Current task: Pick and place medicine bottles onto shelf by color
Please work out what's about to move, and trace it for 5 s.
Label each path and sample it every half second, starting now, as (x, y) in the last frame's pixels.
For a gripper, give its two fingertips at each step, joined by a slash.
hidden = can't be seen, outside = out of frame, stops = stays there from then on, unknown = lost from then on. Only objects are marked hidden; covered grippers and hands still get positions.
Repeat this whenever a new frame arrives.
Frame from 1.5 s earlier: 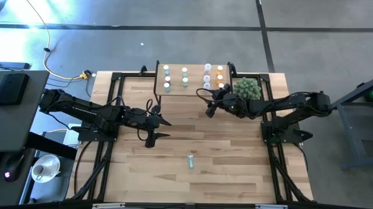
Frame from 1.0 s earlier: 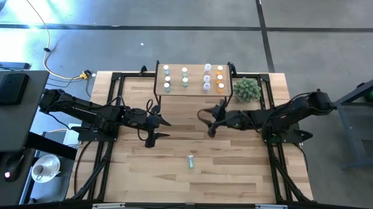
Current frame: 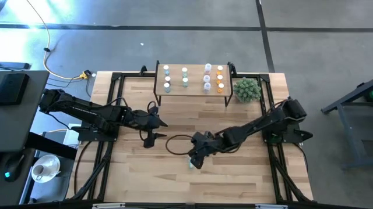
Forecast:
green bottle with white cap: (191, 162) hidden hidden hidden hidden hidden hidden hidden hidden hidden (187, 147)
robot's right gripper: (190, 155)/(193, 148) (191, 165)/(195, 158) (188, 167)/(193, 161) (191, 164)/(196, 158) (196, 159)/(199, 153) (197, 156)/(198, 153) (196, 158)/(199, 152) (192, 157)/(195, 150) (194, 155)/(195, 152) (195, 157)/(196, 153) (190, 155)/(191, 152)

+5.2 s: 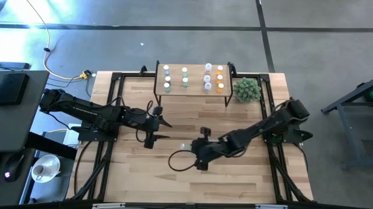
green bottle with white cap: (187, 147) (181, 148) (175, 144) (172, 137) (171, 136) (173, 135) (176, 131) (178, 130) (181, 131) (184, 131) (184, 131)
robot's left gripper: (172, 127)/(170, 136) (180, 131)/(176, 141) (178, 134)/(173, 145) (177, 133)/(172, 144) (176, 135)/(174, 139) (178, 133)/(176, 138) (180, 128)/(179, 132) (181, 130)/(180, 134) (185, 131)/(184, 135) stops
robot's right gripper: (190, 151)/(191, 147) (182, 152)/(182, 147) (178, 145)/(178, 140) (174, 138)/(174, 133) (173, 139)/(174, 134) (174, 140)/(174, 134) (181, 140)/(182, 130) (181, 140)/(180, 131) (182, 138)/(181, 128) (182, 134)/(182, 124) (182, 132)/(182, 128)

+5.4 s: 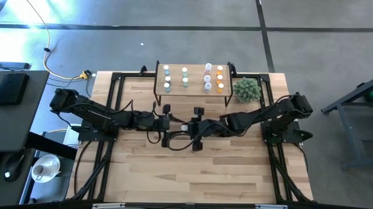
green bottle with white cap: (185, 128) (186, 110) (185, 101) (185, 92) (185, 88) stops
robot's left gripper: (185, 123)/(185, 130) (173, 117)/(173, 126) (161, 114)/(160, 124) (161, 119)/(161, 128) (162, 119)/(161, 128) (162, 119)/(161, 128) (162, 119)/(161, 128) (162, 119)/(161, 128) (160, 118)/(159, 127) (158, 122)/(157, 131) (156, 123)/(155, 131)
robot's right gripper: (182, 131)/(183, 126) (183, 113)/(184, 108) (185, 76)/(187, 72) (183, 85)/(185, 82) (183, 89)/(185, 86) (183, 88)/(185, 85) (182, 89)/(186, 83) (183, 87)/(186, 81) (189, 91)/(192, 85) (209, 123)/(210, 115) (225, 133)/(225, 125)

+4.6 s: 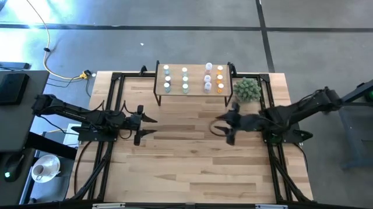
robot's left gripper: (158, 123)/(157, 131) (155, 122)/(154, 130) (147, 117)/(147, 125) (146, 117)/(146, 126) (146, 116)/(146, 125) (146, 114)/(146, 122) (147, 115)/(148, 123) stops
robot's right gripper: (213, 125)/(214, 117) (228, 131)/(228, 123) (234, 130)/(233, 122) (232, 132)/(232, 124) (232, 127)/(233, 120) (236, 122)/(237, 115) (236, 119)/(237, 112) stops

